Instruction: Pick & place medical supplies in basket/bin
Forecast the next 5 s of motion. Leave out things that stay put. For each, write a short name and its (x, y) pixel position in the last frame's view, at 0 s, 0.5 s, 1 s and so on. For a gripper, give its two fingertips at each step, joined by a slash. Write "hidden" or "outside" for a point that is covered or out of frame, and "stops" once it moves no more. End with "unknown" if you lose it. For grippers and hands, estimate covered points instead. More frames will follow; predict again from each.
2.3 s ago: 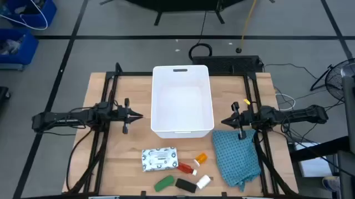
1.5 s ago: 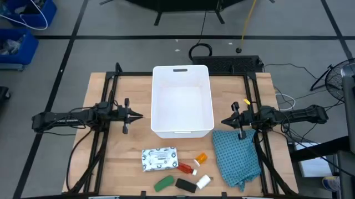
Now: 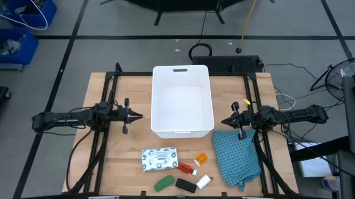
robot's right gripper: (221, 123)/(221, 123) (221, 123)/(221, 123) (221, 123)/(221, 123) (226, 119)/(226, 119) (222, 122)/(222, 122) (209, 138)/(209, 138) (198, 157)/(198, 157) (203, 179)/(199, 170) (203, 185)/(199, 174) (205, 186)/(201, 176) (206, 186)/(202, 177)

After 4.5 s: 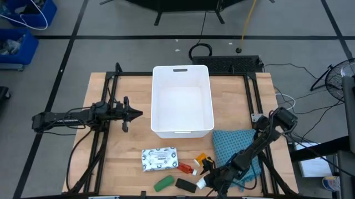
white pill bottle: (204, 182) (202, 182) (201, 182) (202, 174) (208, 150) (218, 129) (229, 109) (221, 104) (204, 96) (187, 88) hidden
robot's right gripper: (205, 186)/(201, 176) (206, 186)/(202, 177) (203, 185)/(200, 178) (204, 178)/(201, 170) (210, 153)/(207, 145) (223, 127)/(222, 119) (227, 114)/(228, 107) (224, 109)/(226, 102) (198, 96)/(200, 89) (184, 93)/(185, 86) (180, 99)/(179, 93)

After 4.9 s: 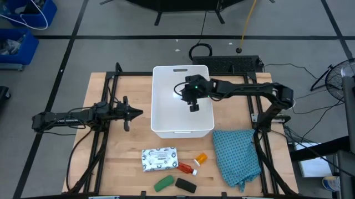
white pill bottle: hidden hidden hidden (171, 87) hidden hidden hidden (175, 106) stops
robot's right gripper: (181, 97)/(180, 91) (181, 101)/(180, 95) (184, 96)/(183, 91) (174, 88)/(174, 82) (172, 99)/(171, 93) (176, 107)/(174, 102) (176, 108)/(175, 103) (176, 107)/(175, 99) (179, 96)/(179, 88) (206, 108)/(206, 108) (225, 122)/(225, 122)

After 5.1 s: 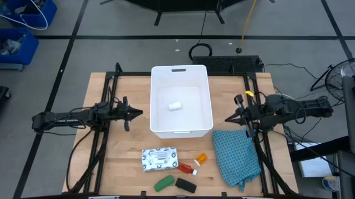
patterned pack of wipes: (160, 159) (160, 159) (160, 159) (160, 159) (160, 159) (160, 159) (160, 159) (160, 159) (158, 160) (143, 173) (132, 160)
robot's left gripper: (143, 111)/(143, 113) (143, 112)/(143, 113) (143, 115)/(143, 117) (137, 116)/(137, 117) (146, 135)/(146, 137) (146, 159)/(144, 164) (148, 159)/(143, 170) (149, 154)/(145, 162) (146, 160)/(146, 160) (135, 168)/(135, 168) (126, 143)/(126, 143)

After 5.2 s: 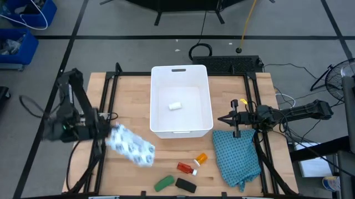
patterned pack of wipes: (130, 145) (130, 111) (124, 113) (116, 123) (111, 151) (123, 156) (134, 141) (142, 120) (178, 101) (191, 93) (192, 102)
robot's left gripper: (119, 127)/(119, 127) (114, 100)/(114, 100) (111, 106)/(111, 106) (103, 88)/(103, 88) (103, 142)/(103, 142) (120, 140)/(120, 140) (129, 124)/(129, 124) (126, 103)/(126, 103) (169, 83)/(169, 83) (188, 81)/(188, 81) (190, 92)/(190, 92)

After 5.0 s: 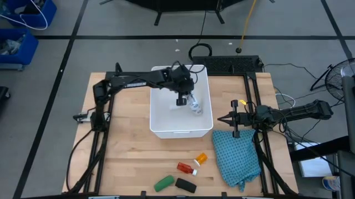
white pill bottle: (175, 106) (175, 106) (171, 107) (164, 103) (161, 102) stops
patterned pack of wipes: (192, 102) (191, 105) (183, 112) stops
robot's left gripper: (190, 92)/(190, 92) (188, 93)/(188, 96) (170, 79)/(170, 88) (144, 103)/(144, 104) (137, 120)/(137, 120) (140, 121)/(140, 121) (141, 116)/(141, 117) stops
robot's right gripper: (219, 118)/(219, 118) (219, 118)/(219, 118) (218, 118)/(218, 118) (219, 119)/(219, 119) (219, 119)/(219, 119) (219, 118)/(219, 118) (219, 118)/(219, 118) (219, 131)/(219, 131) (201, 153)/(199, 150) (198, 167)/(193, 156) (200, 167)/(196, 157)

